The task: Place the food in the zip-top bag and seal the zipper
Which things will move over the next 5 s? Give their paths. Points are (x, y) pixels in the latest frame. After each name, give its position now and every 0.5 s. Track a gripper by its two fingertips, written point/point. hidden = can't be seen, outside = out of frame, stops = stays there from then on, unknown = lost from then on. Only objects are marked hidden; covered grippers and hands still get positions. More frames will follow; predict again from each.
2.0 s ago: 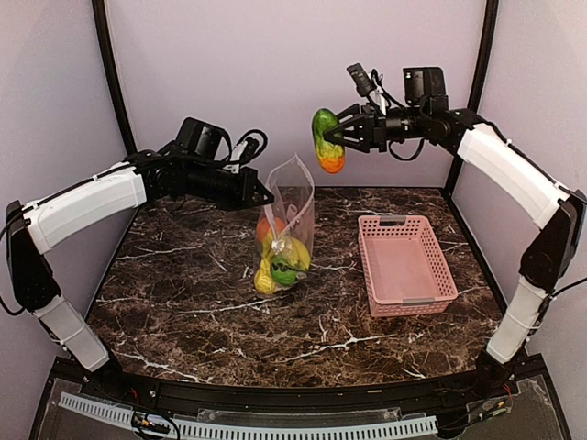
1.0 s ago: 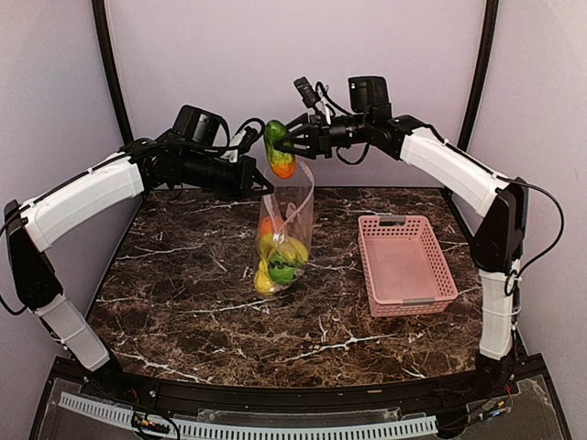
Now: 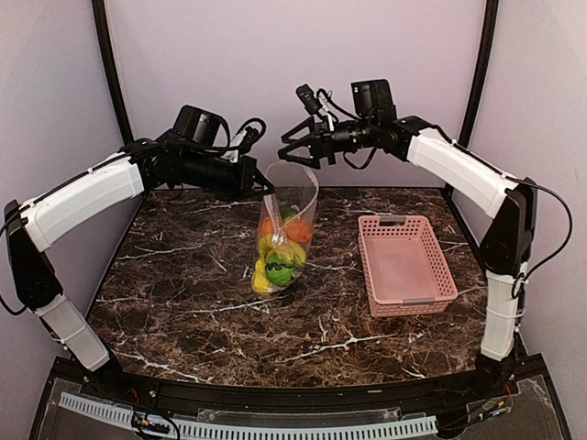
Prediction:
green and orange mango: (294, 225) (299, 231) (307, 236) (310, 239) (310, 240) (305, 241) (304, 251) (295, 249) stops
clear zip-top bag: (286, 228) (289, 229) (294, 234) (296, 237) (295, 238) (294, 237) (297, 246) (292, 239) stops
yellow banana bunch: (283, 252) (284, 255) (288, 257) (290, 258) (290, 258) (283, 252) (283, 252) (275, 240) stops
round orange fruit: (271, 230) (275, 232) (279, 233) (281, 233) (283, 234) (298, 238) (311, 243) (305, 240) stops
small green watermelon: (280, 269) (279, 273) (283, 275) (285, 276) (284, 277) (280, 276) (289, 279) (274, 270) (275, 269) (271, 266) (271, 266)
small yellow fruit: (262, 280) (261, 282) (262, 282) (262, 282) (262, 283) (269, 289) (288, 304) (271, 294) (272, 294) (267, 291) (268, 290)
round red fruit: hidden hidden hidden hidden hidden (300, 271) (314, 279) (304, 278) (304, 277) stops
robot's left gripper: (273, 191)/(273, 190) (275, 193)/(275, 193) (295, 200)/(295, 200) (298, 199)/(298, 199) (294, 202)/(296, 201) (253, 172)/(263, 176) (236, 182)/(244, 191) (247, 188)/(260, 200) (254, 197)/(268, 207) (249, 188)/(258, 194) (259, 187)/(264, 191)
robot's right gripper: (280, 156)/(283, 141) (312, 148)/(317, 130) (331, 197)/(328, 175) (332, 226)/(325, 201) (319, 239)/(317, 235) (309, 211)/(308, 210) (294, 206)/(294, 205) (292, 195)/(292, 194) stops

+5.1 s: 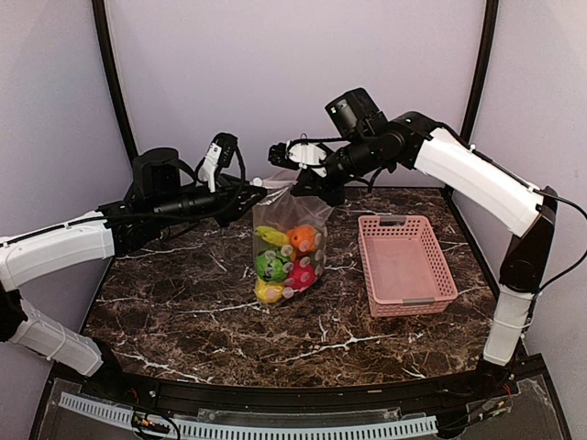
green and orange mango: (293, 250) (293, 250) (293, 251) (294, 253) (299, 257) (299, 262) stops
yellow banana bunch: (273, 236) (273, 236) (273, 236) (273, 237) (271, 241) (268, 244) stops
small green watermelon: (271, 266) (271, 265) (271, 265) (269, 265) (265, 267) (260, 270) stops
small yellow fruit: (269, 291) (269, 291) (268, 290) (264, 289) (258, 289) (254, 290) stops
round red fruit: (300, 276) (300, 276) (299, 276) (297, 278) (292, 283) (288, 287) stops
robot's left gripper: (261, 188)/(266, 192) (264, 188)/(268, 191) (265, 192)/(268, 194) (264, 193)/(265, 193) (266, 203)/(266, 203) (264, 206)/(264, 206) stops
robot's right gripper: (292, 194)/(292, 193) (293, 193)/(293, 192) (293, 193)/(293, 192) (292, 197)/(293, 186) (283, 184)/(283, 163) (271, 200)/(269, 182) (265, 202)/(264, 186) (261, 204)/(260, 193) (261, 204)/(260, 197) stops

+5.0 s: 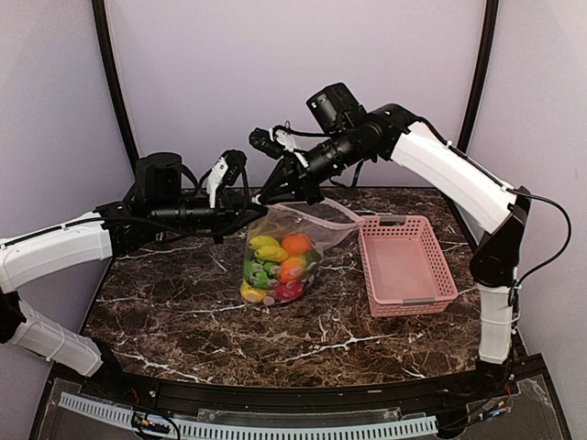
green and orange mango: (299, 265) (298, 265) (297, 266) (297, 267) (297, 268) (298, 271) (301, 280) (299, 297) (299, 290) stops
clear zip-top bag: (292, 248) (290, 247) (290, 244) (289, 245) (288, 246) (290, 251) (294, 262) (300, 278) (296, 271) (294, 266) (293, 263)
yellow banana bunch: (269, 248) (267, 248) (267, 248) (266, 249) (266, 249) (268, 254) (272, 266) (277, 283) (273, 274) (272, 269) (271, 268)
round orange fruit: (296, 246) (296, 245) (295, 244) (296, 245) (296, 245) (297, 249) (299, 256) (304, 260) stops
small green watermelon: (260, 273) (260, 274) (260, 274) (260, 274) (260, 274) (260, 277) (260, 284) (260, 290) (260, 286) stops
robot's left gripper: (265, 210)/(265, 210) (257, 210)/(257, 210) (254, 206)/(254, 206) (252, 205)/(253, 206) (250, 207)/(251, 208) (250, 209)/(250, 209) (264, 237)/(264, 238) (269, 276)/(269, 276) (260, 247)/(260, 247) (256, 235)/(257, 235) (254, 231)/(254, 232)
robot's right gripper: (261, 202)/(261, 200) (274, 204)/(274, 202) (325, 203)/(325, 201) (349, 209)/(349, 207) (358, 212)/(358, 210) (359, 216)/(359, 213) (382, 197)/(384, 184) (379, 199)/(382, 187) (381, 228)/(377, 218) (376, 265)/(370, 252) (368, 261)/(365, 253)

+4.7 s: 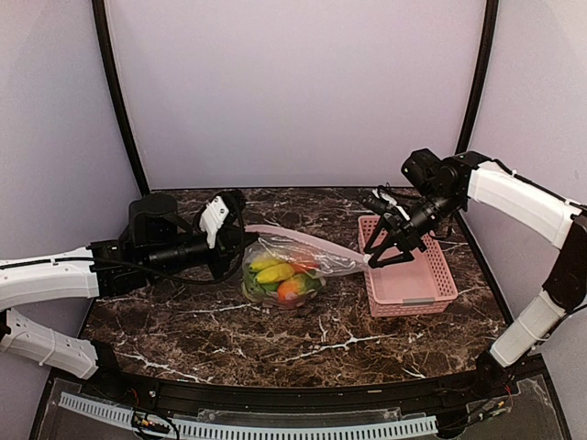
green and orange mango: (298, 287) (298, 286) (297, 286) (297, 286) (297, 286) (297, 285) (296, 285) (300, 268) (298, 247) (290, 273) (290, 275)
clear zip-top bag: (293, 264) (292, 262) (291, 261) (291, 261) (291, 261) (290, 260) (289, 259) (292, 240) (292, 218) (291, 255) (286, 257)
yellow banana bunch: (271, 269) (271, 267) (270, 267) (270, 267) (270, 267) (270, 266) (269, 265) (272, 247) (272, 224) (270, 254) (267, 262)
round orange fruit: (304, 261) (304, 261) (303, 260) (303, 260) (304, 261) (304, 260) (303, 259) (311, 246) (310, 227) (302, 238) (305, 243)
small green watermelon: (260, 283) (260, 282) (260, 281) (260, 281) (260, 281) (260, 281) (260, 281) (265, 266) (264, 245) (265, 257) (261, 267)
small yellow fruit: (253, 290) (253, 290) (253, 290) (253, 290) (253, 290) (253, 290) (253, 289) (262, 282) (262, 266) (262, 261) (263, 271)
robot's left gripper: (256, 234)/(256, 234) (253, 231)/(254, 231) (250, 230)/(250, 231) (250, 231)/(250, 231) (250, 231)/(250, 231) (249, 229)/(250, 230) (245, 229)/(246, 229) (243, 224)/(243, 225) (244, 174)/(244, 175) (259, 261)/(259, 263) (227, 222)/(236, 246)
robot's right gripper: (371, 265)/(366, 253) (367, 260)/(366, 255) (372, 256)/(371, 253) (363, 253)/(360, 245) (362, 253)/(361, 251) (369, 251)/(365, 244) (366, 251)/(363, 245) (361, 234)/(361, 234) (350, 160)/(350, 159) (341, 245)/(341, 244) (348, 246)/(348, 245)

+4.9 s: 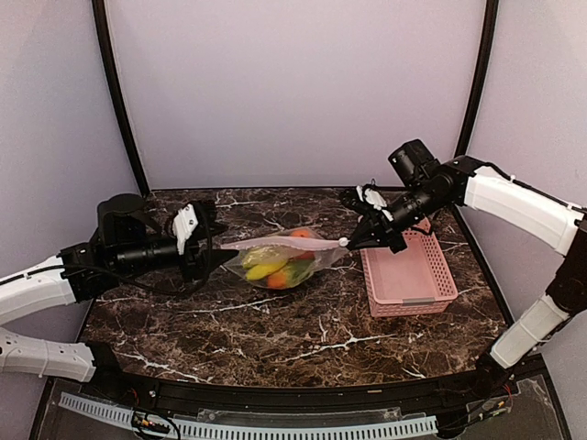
green and orange mango: (288, 274) (302, 284) (304, 291) (304, 291) (306, 292) (307, 290) (325, 277) (328, 276) stops
clear zip-top bag: (284, 258) (302, 252) (299, 262) (299, 262) (301, 262) (302, 260) (312, 246) (315, 244) (317, 243) (318, 241) (320, 238)
yellow banana bunch: (265, 263) (285, 252) (285, 263) (285, 263) (286, 265) (287, 262) (298, 254) (303, 253) (305, 253) (306, 251) (307, 247)
round orange fruit: (302, 240) (334, 265) (336, 276) (336, 276) (337, 274) (337, 273) (341, 257) stops
small green watermelon: (259, 266) (277, 272) (280, 282) (280, 282) (281, 283) (282, 281) (296, 275) (298, 275) (298, 275) stops
small yellow fruit: (260, 269) (285, 289) (287, 298) (287, 298) (288, 298) (289, 296) (292, 292) stops
round red fruit: hidden (311, 299) (310, 308) (310, 308) (313, 308) (313, 306) (322, 296) (325, 294) stops
robot's left gripper: (229, 229)/(238, 252) (277, 175)/(287, 195) (308, 186)/(313, 203) (318, 198)/(320, 211) (322, 202)/(323, 207) (324, 199)/(324, 201) (281, 207)/(281, 209) (250, 221)/(251, 223) (249, 221)/(250, 223) (235, 222)/(245, 236) (254, 222)/(260, 230)
robot's right gripper: (348, 248)/(348, 247) (331, 196)/(331, 195) (326, 207)/(326, 206) (328, 209)/(328, 208) (329, 209)/(329, 208) (333, 204)/(333, 203) (355, 187)/(355, 186) (364, 184)/(364, 183) (365, 186)/(364, 186) (370, 184)/(370, 183) (370, 183)/(370, 182)

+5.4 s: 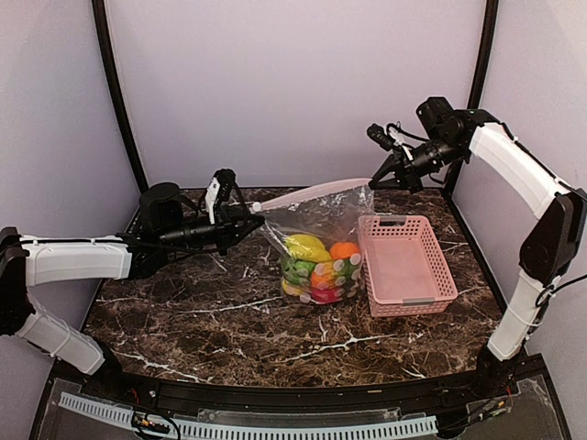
green and orange mango: (330, 273) (314, 262) (308, 258) (311, 261) stops
clear zip-top bag: (321, 238) (313, 228) (308, 227) (309, 232) stops
yellow banana bunch: (307, 247) (293, 235) (286, 233) (287, 239) stops
round orange fruit: (345, 254) (329, 243) (319, 239) stops
small green watermelon: (298, 270) (284, 256) (276, 254) (277, 260) stops
small yellow fruit: (293, 288) (278, 274) (270, 272) (270, 277) stops
round red fruit: (326, 291) (307, 278) (298, 275) (300, 279) stops
robot's left gripper: (262, 219)/(263, 220) (264, 195)/(264, 195) (266, 195)/(267, 195) (268, 205)/(268, 205) stops
robot's right gripper: (370, 187)/(370, 186) (366, 165)/(367, 152) (297, 193)/(294, 172) (273, 199)/(270, 181) (263, 201)/(261, 195) (263, 207)/(262, 197) stops

